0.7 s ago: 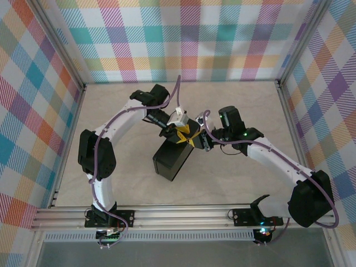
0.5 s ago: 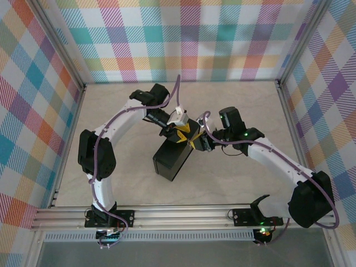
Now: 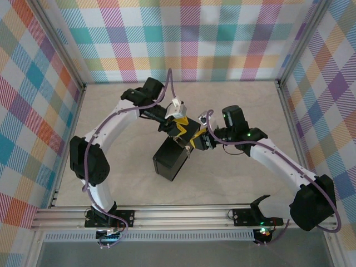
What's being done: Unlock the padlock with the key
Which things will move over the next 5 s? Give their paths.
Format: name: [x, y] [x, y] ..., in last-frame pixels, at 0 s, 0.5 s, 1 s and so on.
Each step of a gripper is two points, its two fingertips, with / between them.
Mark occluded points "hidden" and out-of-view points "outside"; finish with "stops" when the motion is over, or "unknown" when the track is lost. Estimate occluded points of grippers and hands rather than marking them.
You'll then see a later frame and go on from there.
black tin box with Starry Night lid: [176, 147] [176, 147] [176, 147] [175, 147] [179, 144] [180, 140] [181, 136] stops
small black padlock: [181, 142] [181, 142] [181, 142] [180, 142] [183, 136] [183, 131] [183, 126] [182, 121] [196, 117] [221, 128] [225, 145]
silver keys on a ring: [188, 151] [188, 151] [188, 151] [187, 150] [190, 145] [189, 138] [188, 133] [188, 128] [201, 125] [223, 134] [226, 150]
robot's left gripper: [187, 124]/[185, 132] [179, 117]/[181, 122] [157, 109]/[164, 110] [150, 112]/[157, 113] [156, 126]/[162, 127] [165, 134]/[170, 134] [173, 138]/[175, 138] [175, 137]/[177, 137] [172, 138]/[177, 138] [161, 129]/[169, 130] [155, 124]/[164, 125]
robot's right gripper: [191, 142]/[195, 137] [180, 145]/[186, 135] [180, 147]/[186, 138] [180, 144]/[184, 139] [183, 138]/[187, 136] [182, 130]/[186, 132] [183, 126]/[186, 128] [178, 120]/[182, 121] [190, 110]/[194, 112] [221, 134]/[225, 136] [224, 141]/[232, 145]

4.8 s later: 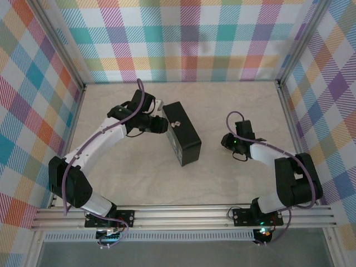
black tin box with Starry Night lid: [181, 133] [181, 133] [181, 133] [181, 133] [180, 131] [180, 126] [178, 125] [179, 124] [178, 126] stops
robot's left gripper: [157, 125]/[165, 127] [150, 120]/[159, 120] [132, 118]/[152, 116] [129, 119]/[150, 117] [129, 119]/[150, 117] [145, 131]/[163, 128] [151, 131]/[168, 127] [153, 129]/[169, 125] [151, 130]/[168, 125] [138, 121]/[156, 118] [108, 138]/[127, 135]
robot's right gripper: [224, 141]/[229, 144] [214, 126]/[229, 130] [183, 130]/[199, 125] [177, 141]/[193, 132] [177, 136]/[192, 132] [185, 129]/[194, 134] [185, 131]/[193, 137] [187, 131]/[195, 139] [187, 135]/[198, 143] [203, 123]/[217, 125] [233, 127]/[251, 128]

